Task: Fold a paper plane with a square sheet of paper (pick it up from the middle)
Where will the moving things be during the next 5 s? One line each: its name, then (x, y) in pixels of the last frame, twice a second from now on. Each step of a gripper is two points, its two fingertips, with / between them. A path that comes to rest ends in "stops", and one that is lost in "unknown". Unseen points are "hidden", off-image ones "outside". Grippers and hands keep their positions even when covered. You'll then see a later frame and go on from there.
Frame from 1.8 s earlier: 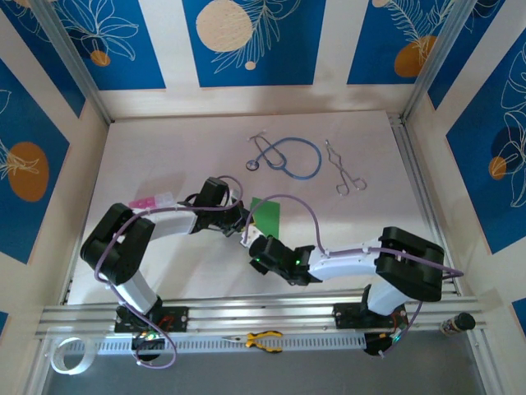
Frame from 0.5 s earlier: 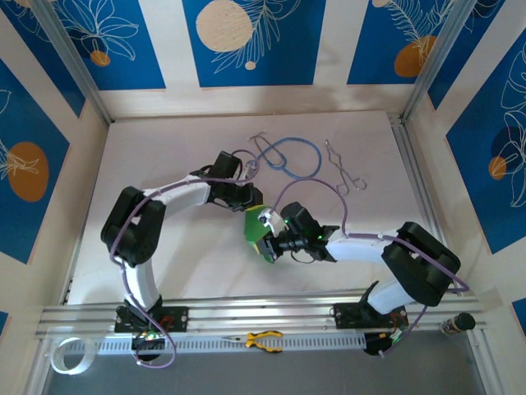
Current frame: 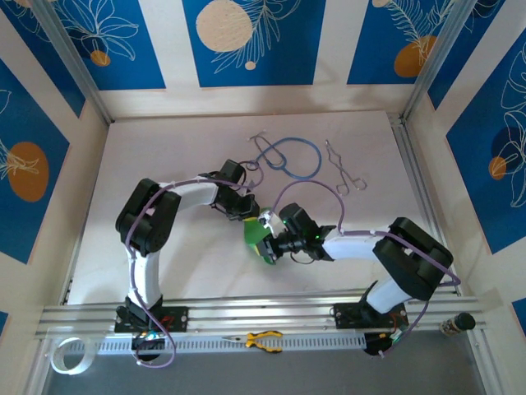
robot's left gripper: (255, 218)/(258, 218) (255, 219)/(258, 218) (255, 219)/(258, 218) (255, 219)/(258, 218) (255, 219)/(258, 218) (255, 219)/(258, 218) (255, 219)/(258, 218) (255, 219)/(258, 218) (255, 219)/(258, 218) (251, 207)/(257, 206) (248, 230)/(249, 230)
robot's right gripper: (257, 247)/(257, 247) (263, 241)/(263, 240) (265, 239)/(265, 239) stops

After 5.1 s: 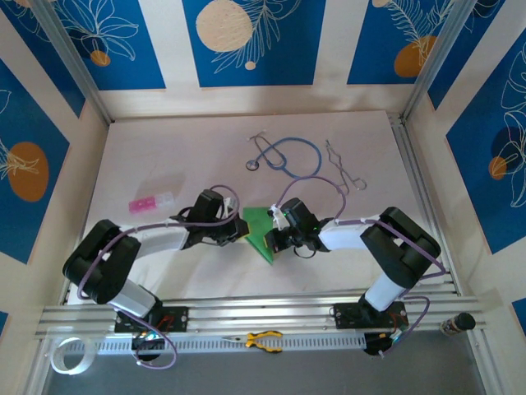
robot's left gripper: (250, 233)/(250, 232) (257, 237)/(258, 237) (256, 241)/(257, 240) stops
robot's right gripper: (268, 240)/(268, 240) (268, 240)/(268, 240) (267, 239)/(268, 239) (264, 237)/(271, 235) (263, 238)/(265, 238) (255, 252)/(256, 252) (260, 258)/(261, 258) (259, 252)/(260, 252) (264, 257)/(264, 257) (259, 256)/(259, 256) (263, 259)/(264, 259)

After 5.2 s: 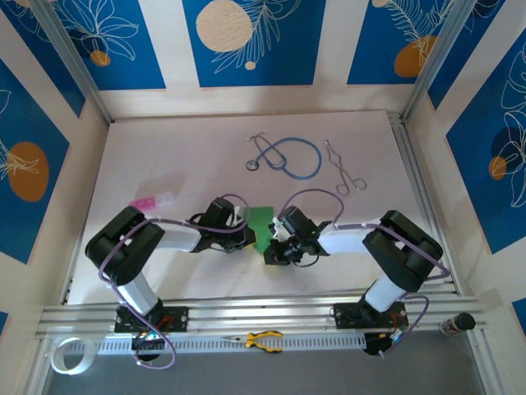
robot's left gripper: (256, 241)/(256, 241) (256, 241)/(256, 241) (256, 240)/(256, 240) (256, 240)/(256, 240) (256, 240)/(256, 240) (256, 240)/(256, 240) (256, 240)/(256, 240) (258, 237)/(258, 237) (261, 235)/(261, 235) (259, 240)/(259, 240) (250, 231)/(250, 231)
robot's right gripper: (265, 262)/(266, 262) (278, 252)/(279, 252) (261, 242)/(261, 242) (269, 238)/(270, 238) (276, 231)/(277, 231) (265, 239)/(266, 239) (262, 251)/(263, 251) (266, 254)/(267, 254) stops

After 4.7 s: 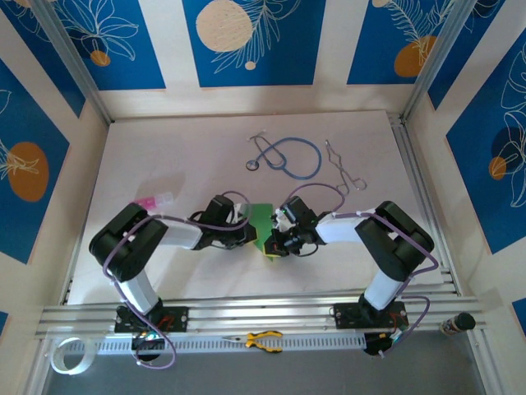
robot's left gripper: (257, 237)/(257, 237) (247, 229)/(247, 228) (243, 221)/(244, 220) (250, 231)/(251, 231) (249, 232)/(250, 232) (249, 232)/(250, 232) (249, 232)/(250, 232) (243, 229)/(244, 229) (232, 226)/(239, 223) (231, 231)/(239, 227) (231, 231)/(239, 226)
robot's right gripper: (266, 253)/(266, 253) (265, 253)/(266, 253) (265, 253)/(266, 253) (266, 252)/(266, 252) (255, 243)/(256, 243) (259, 251)/(260, 251) (279, 257)/(280, 257) (278, 236)/(283, 237) (273, 237)/(281, 238) (267, 235)/(274, 236) (261, 230)/(267, 231)

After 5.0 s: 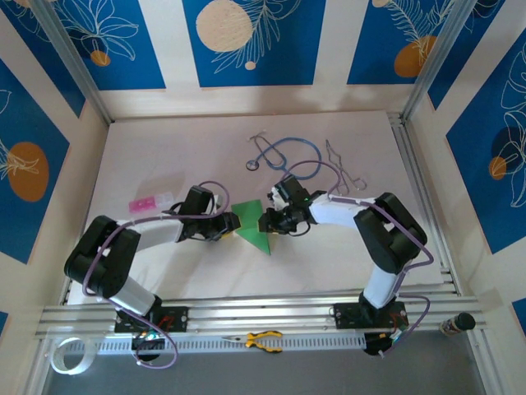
robot's left gripper: (231, 231)/(239, 226) (231, 231)/(239, 226) (232, 229)/(241, 224) (235, 229)/(244, 223) (237, 228)/(245, 221) (242, 222)/(248, 216) (243, 221)/(249, 215) (245, 219)/(249, 214) (248, 215)/(248, 215) (239, 213)/(239, 213) (235, 214)/(236, 213)
robot's right gripper: (261, 230)/(267, 230) (261, 228)/(264, 228) (266, 228)/(267, 228) (267, 226)/(267, 226) (268, 223)/(268, 224) (267, 223)/(267, 223) (267, 224)/(267, 224) (267, 222)/(268, 222) (268, 223)/(268, 223) (274, 227)/(280, 227) (253, 245)/(261, 239)

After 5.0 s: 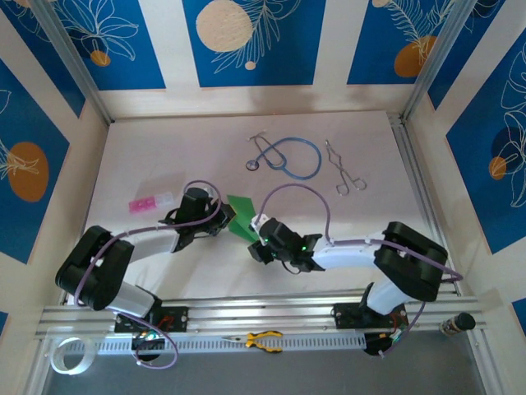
robot's right gripper: (253, 245)/(261, 240) (254, 242)/(259, 237) (253, 240)/(259, 235) (254, 237)/(259, 232) stops

